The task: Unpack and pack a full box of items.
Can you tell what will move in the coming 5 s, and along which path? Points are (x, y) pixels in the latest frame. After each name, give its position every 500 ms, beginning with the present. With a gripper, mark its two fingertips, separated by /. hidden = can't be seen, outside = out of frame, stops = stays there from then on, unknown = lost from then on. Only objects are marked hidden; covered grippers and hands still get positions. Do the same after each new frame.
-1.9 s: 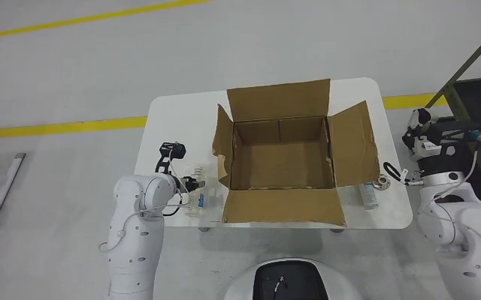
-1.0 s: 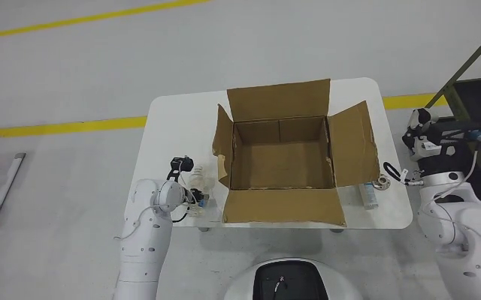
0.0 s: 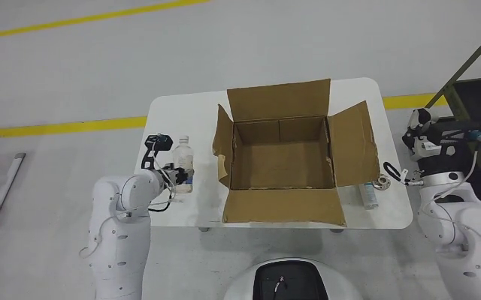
clear plastic water bottle: (183, 165) (200, 135) (218, 120) (238, 126) (259, 133) (271, 141) (273, 153) (274, 160) (271, 160) (267, 159) (270, 165)
robot's left gripper: (175, 171)/(193, 171) (195, 124)/(214, 128) (203, 123)/(223, 128) (245, 109)/(265, 118) (261, 142)/(281, 146) (262, 143)/(282, 146) (264, 165)/(284, 165) (264, 165)/(284, 166) (261, 165)/(280, 162) (255, 168)/(273, 164) (248, 168)/(289, 161)
robot's right gripper: (415, 109)/(416, 109) (415, 109)/(416, 109) (415, 109)/(416, 109) (415, 109)/(416, 109) (415, 109)/(416, 109) (415, 109)/(416, 109) (418, 105)/(418, 105) (411, 103)/(412, 103) (381, 109)/(382, 109) (375, 107)/(375, 106) (381, 106)/(381, 105)

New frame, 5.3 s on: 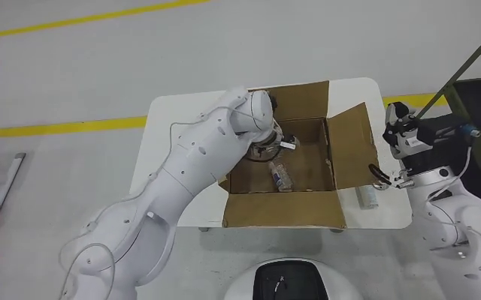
robot's left gripper: (255, 150)/(300, 145) (242, 130)/(292, 131) (196, 117)/(245, 112) (172, 124)/(219, 114) (167, 110)/(218, 119) (157, 134)/(204, 148) (164, 153)/(209, 169) stops
robot's right gripper: (389, 103)/(390, 103) (379, 108)/(379, 107) (374, 111)/(375, 110) (369, 112)/(369, 112) (364, 116)/(365, 115) (362, 116)/(362, 116) (384, 112)/(384, 112) (423, 144)/(423, 144) (411, 165)/(411, 165) (387, 186)/(388, 185) (369, 192)/(403, 180)

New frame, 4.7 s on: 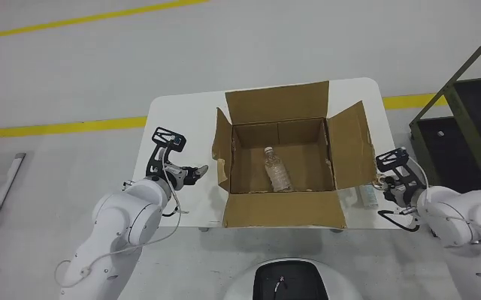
white spray bottle: (366, 189) (366, 189) (366, 189) (366, 188) (365, 188) (365, 187) (380, 171) (408, 142) (393, 134) (351, 141) (315, 146)
robot's right gripper: (385, 186)/(387, 185) (366, 193)/(412, 178) (357, 196)/(397, 181) (356, 195)/(384, 184) (354, 195)/(375, 188) (356, 193)/(371, 187) (368, 179)/(381, 176) (424, 129)/(430, 131) (376, 138)/(371, 138) (329, 145)/(330, 146) (312, 150)/(316, 150)

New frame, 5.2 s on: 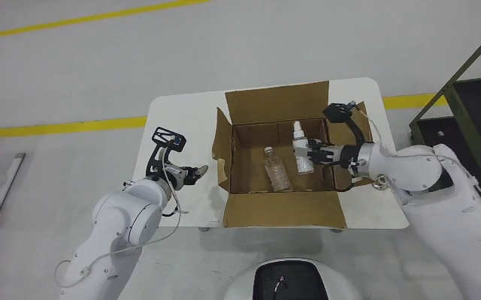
clear plastic water bottle: (278, 170) (277, 170) (268, 172) (260, 173) (258, 173) stops
white spray bottle: (302, 148) (292, 156) (283, 161) (275, 166) (274, 168) stops
robot's right gripper: (295, 151)/(303, 150) (284, 160)/(294, 157) (281, 165)/(291, 163) (270, 169)/(280, 166) (263, 169)/(279, 165) (278, 139)/(285, 138) (393, 105)/(394, 105) (426, 163)/(426, 163) (397, 187)/(397, 187) (391, 181)/(394, 181) (377, 181)/(398, 176)

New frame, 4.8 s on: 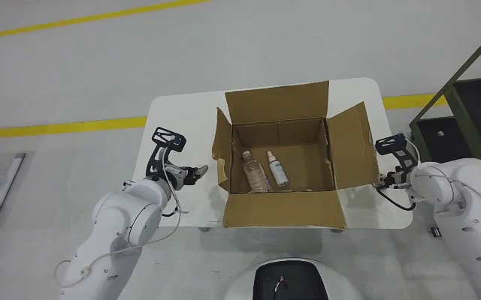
round metal flange: (381, 182) (381, 182) (381, 182) (380, 181) (383, 173) (409, 138) (351, 145) (314, 155) (302, 159) (296, 160) (289, 162)
robot's right gripper: (380, 180)/(401, 175) (374, 182)/(393, 178) (373, 183)/(392, 179) (372, 183)/(389, 180) (381, 174)/(385, 173) (422, 125)/(422, 126) (350, 147)/(352, 146) (305, 153)/(308, 151) (303, 157)/(306, 156) (294, 160)/(297, 158) (288, 164)/(291, 163)

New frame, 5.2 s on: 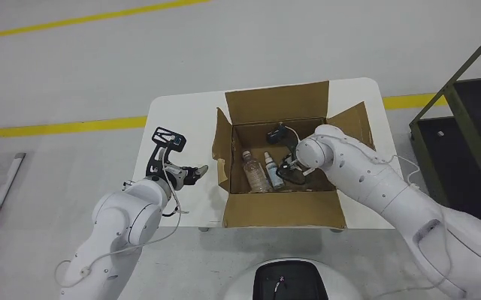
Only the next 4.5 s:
robot's left gripper: (164, 153)/(209, 169) (164, 152)/(209, 169) (164, 153)/(209, 169) (164, 153)/(209, 169) (164, 153)/(209, 169) (164, 153)/(209, 169) (164, 153)/(209, 169) (164, 153)/(209, 169) (219, 151)/(231, 161) (248, 164)/(248, 164)
robot's right gripper: (284, 167)/(287, 165) (270, 169)/(291, 157) (272, 129)/(293, 119) (308, 110)/(308, 110) (388, 67)/(389, 67) (392, 117)/(392, 117) (329, 126)/(330, 126) (312, 136)/(312, 136) (358, 102)/(359, 102) (345, 84)/(345, 84)

